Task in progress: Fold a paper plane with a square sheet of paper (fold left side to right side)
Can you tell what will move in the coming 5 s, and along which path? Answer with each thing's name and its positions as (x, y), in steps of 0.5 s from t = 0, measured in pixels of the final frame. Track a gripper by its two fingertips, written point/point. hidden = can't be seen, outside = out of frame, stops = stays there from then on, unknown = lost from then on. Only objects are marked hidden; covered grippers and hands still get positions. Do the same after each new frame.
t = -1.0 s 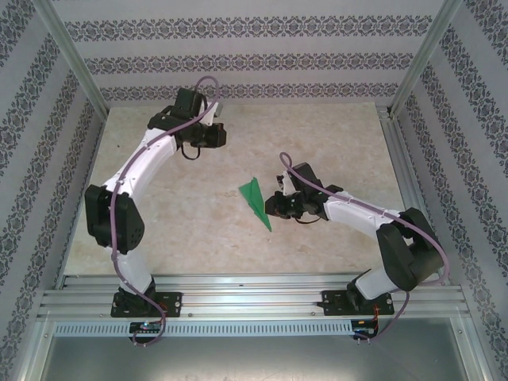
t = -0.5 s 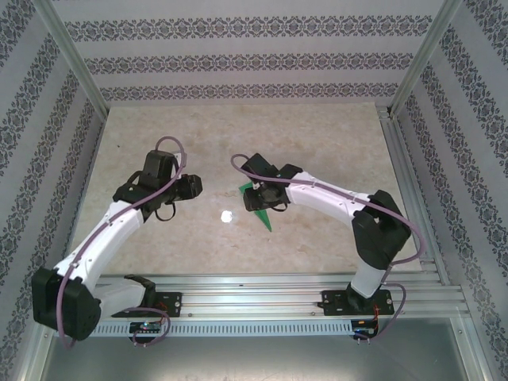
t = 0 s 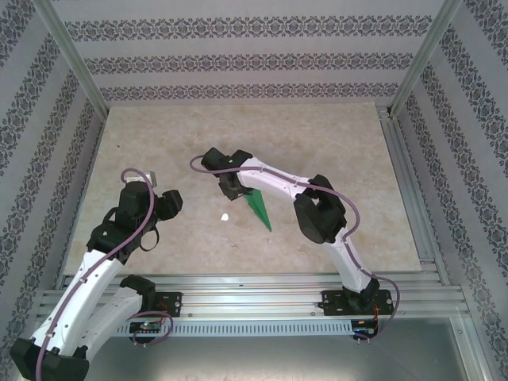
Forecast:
green folded paper plane: (255, 200) (255, 200) (255, 201) (268, 207) (268, 222) (268, 225) (268, 225) (268, 225) (271, 221) (274, 211) (271, 205)
robot's left gripper: (160, 201)/(177, 196) (157, 204)/(174, 198) (156, 204)/(174, 198) (177, 205)/(192, 201) (186, 208)/(199, 204) (187, 208)/(201, 204) (188, 208)/(201, 204) (188, 208)/(202, 204) (192, 209)/(205, 205) (210, 198)/(222, 195) (211, 198)/(223, 195)
robot's right gripper: (236, 193)/(246, 187) (239, 197)/(246, 191) (249, 193)/(250, 192) (263, 189)/(263, 189) (260, 213)/(268, 210) (262, 228)/(274, 224) (265, 234)/(276, 230) (270, 234)/(276, 232) (272, 236)/(274, 235) (272, 215)/(275, 214) (274, 216)/(275, 216)

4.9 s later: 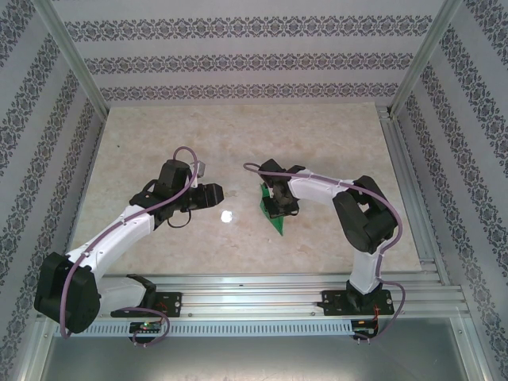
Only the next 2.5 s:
green folded paper plane: (272, 207) (268, 197) (267, 190) (266, 185) stops
robot's left gripper: (211, 198)/(223, 195) (210, 196)/(222, 193) (207, 195)/(221, 193) (192, 192)/(211, 189) (132, 191)/(163, 182) (127, 198)/(157, 192)
robot's right gripper: (273, 216)/(277, 216) (270, 206)/(271, 206) (265, 196)/(267, 195) (266, 181)/(281, 179) (337, 175)/(365, 183) (340, 177)/(366, 182)

